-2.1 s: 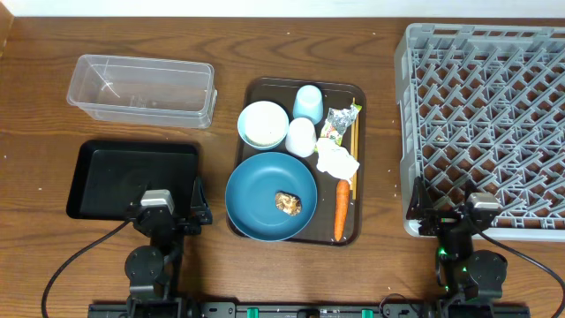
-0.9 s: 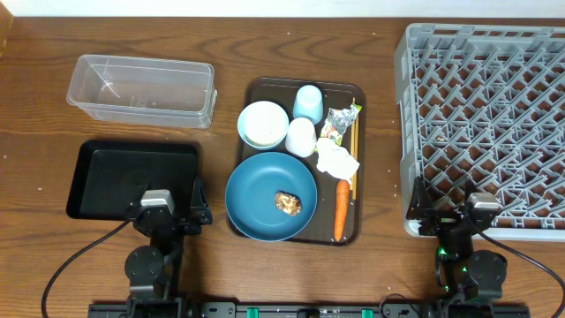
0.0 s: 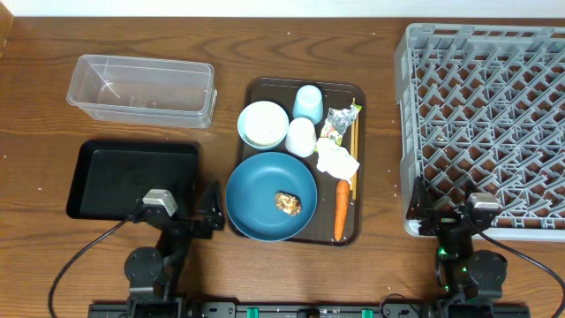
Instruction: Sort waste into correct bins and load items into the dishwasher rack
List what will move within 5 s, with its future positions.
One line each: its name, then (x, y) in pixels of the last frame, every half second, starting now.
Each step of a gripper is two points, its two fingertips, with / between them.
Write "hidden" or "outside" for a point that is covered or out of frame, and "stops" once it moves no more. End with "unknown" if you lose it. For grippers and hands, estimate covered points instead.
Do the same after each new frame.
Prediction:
robot's left gripper: (180, 180)/(218, 182) (210, 179)/(232, 190) (206, 184)/(237, 180) (245, 175)/(290, 179) (278, 178)/(322, 178) (289, 180)/(333, 179) (289, 180)/(332, 178) (294, 187)/(335, 189) (293, 192)/(330, 194) (300, 190)/(323, 191) (304, 191)/(316, 192)

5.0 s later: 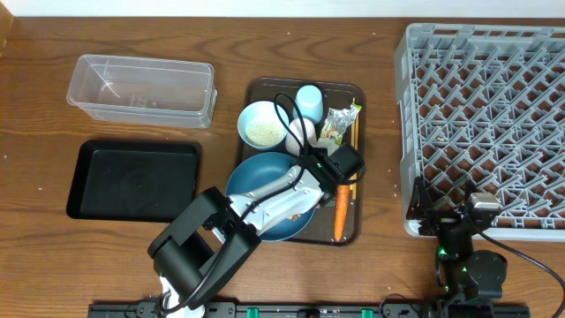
blue plate: (271, 196) (268, 190) (263, 189) (250, 187) (206, 175) (148, 162) (152, 152) (147, 143) (133, 153) (167, 167) (208, 180)
brown food scrap: (290, 208) hidden hidden hidden hidden (147, 186) hidden hidden (169, 162) hidden hidden
robot's left gripper: (304, 191)/(316, 192) (309, 188)/(312, 188) (307, 189)/(308, 189) (302, 182)/(303, 182) (232, 146)/(233, 146) (160, 125)/(161, 124) (147, 120)/(147, 120) (135, 117)/(135, 116) (125, 129)/(125, 129) (187, 160)/(187, 160) (260, 165)/(261, 165)

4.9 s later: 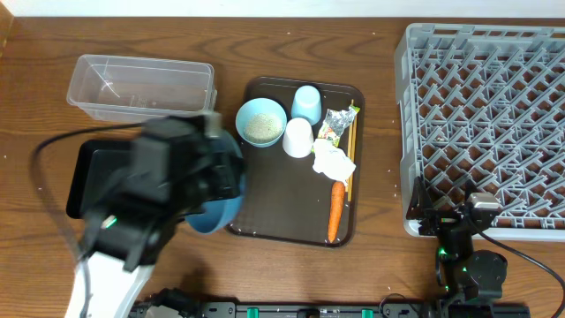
blue plate: (204, 179) (226, 184) (249, 189) (267, 194) stops
robot's left gripper: (246, 161)/(247, 161) (303, 175)/(304, 175) (305, 185)/(306, 185) (299, 186)/(313, 186) (322, 182)/(356, 194) (329, 187)/(359, 201) (331, 198)/(357, 210) (326, 201)/(352, 210) (325, 203)/(349, 210) (331, 203)/(343, 207) (332, 204)/(340, 207)

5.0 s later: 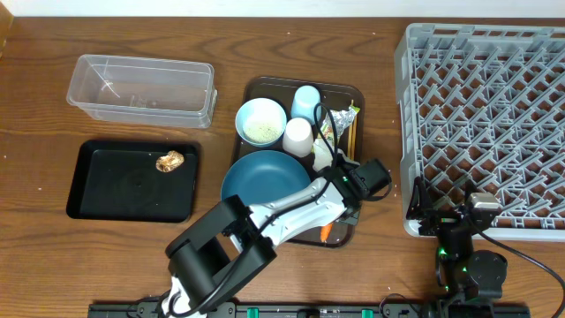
orange carrot: (333, 212) (339, 200) (234, 164) (146, 170) (134, 179) (132, 184) (134, 188) stops
robot's left gripper: (332, 204)/(340, 207) (340, 186)/(349, 188) (229, 154)/(238, 151) (140, 166)/(146, 160) (123, 180)/(127, 172) (122, 185)/(128, 175) (120, 185)/(128, 171) (135, 184)/(149, 166) (192, 126)/(236, 110) (253, 105)/(259, 104) (272, 116)/(273, 116)

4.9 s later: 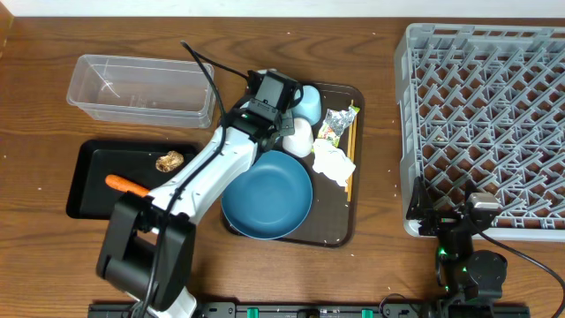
light blue bowl: (261, 122) (261, 122) (261, 122) (261, 122) (261, 122) (261, 122) (261, 122) (260, 125) (258, 126) (256, 119) (233, 118)
white cup: (298, 138) (298, 138) (307, 140) (316, 140) stops
robot's left gripper: (272, 114)/(273, 113) (281, 121)/(282, 121) (293, 127)/(293, 127) (281, 125)/(300, 127) (269, 120)/(289, 122) (271, 126)/(291, 128) (276, 129)/(287, 130) (279, 129)/(284, 130) (282, 129)/(283, 129) (282, 114)/(283, 114) (272, 111)/(274, 111)

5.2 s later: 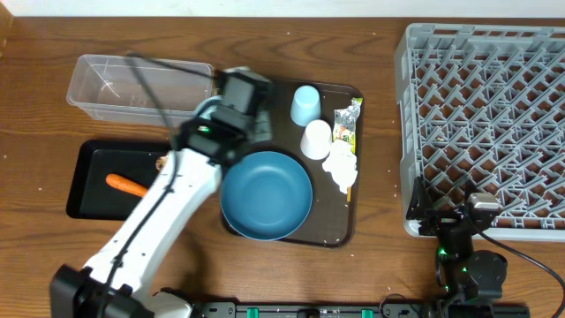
light blue bowl: (219, 122) (165, 149) (147, 165) (147, 165) (152, 159) (155, 158) (146, 157) (139, 159) (141, 157) (139, 154) (136, 152)
white rice: hidden (165, 155) (143, 171) (141, 175) (148, 173) (153, 177) (150, 183) (147, 189) stops
robot's left gripper: (244, 115)/(245, 115) (178, 123)/(179, 122) (151, 144)/(151, 144) (147, 140)/(147, 139) (141, 140)/(141, 140) (148, 142)/(148, 141) (130, 143)/(130, 142) (127, 145)/(126, 145) (126, 143)/(125, 142) (124, 141)/(123, 140) (122, 139)/(122, 139)

